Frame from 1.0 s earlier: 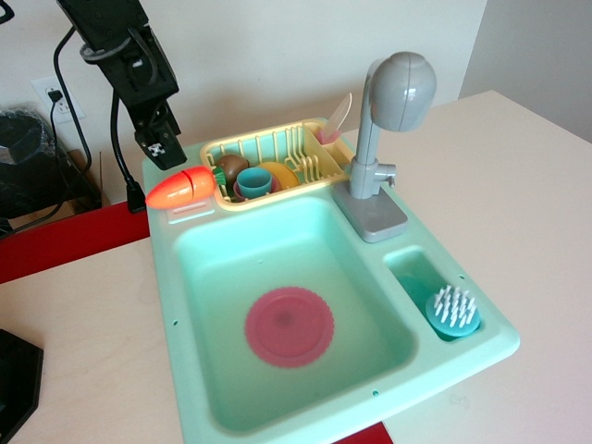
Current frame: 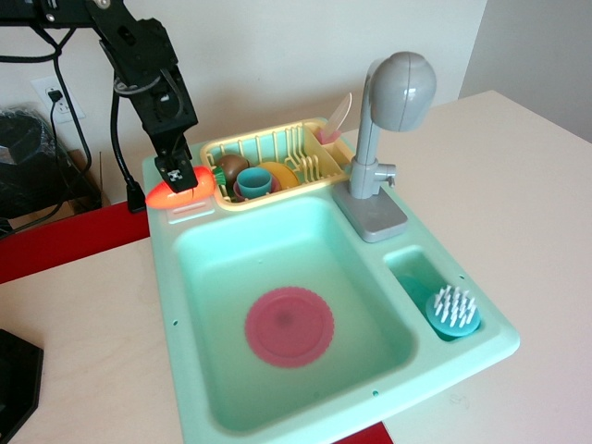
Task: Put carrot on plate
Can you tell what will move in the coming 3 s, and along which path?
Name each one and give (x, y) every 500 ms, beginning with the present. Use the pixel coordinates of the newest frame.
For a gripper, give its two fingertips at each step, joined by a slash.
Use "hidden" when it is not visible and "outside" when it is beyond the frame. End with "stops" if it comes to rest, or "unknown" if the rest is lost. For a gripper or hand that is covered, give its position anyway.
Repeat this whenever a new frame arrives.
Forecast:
orange toy carrot: (186, 187) (186, 186) (186, 184) (215, 155) (257, 197) (278, 253) (291, 305)
black robot gripper: (185, 190)/(178, 162) (188, 200)/(182, 174) (188, 199)/(183, 179) (215, 175)/(209, 152) (256, 220)/(250, 194) (278, 273)/(272, 251) (293, 327)/(288, 304)

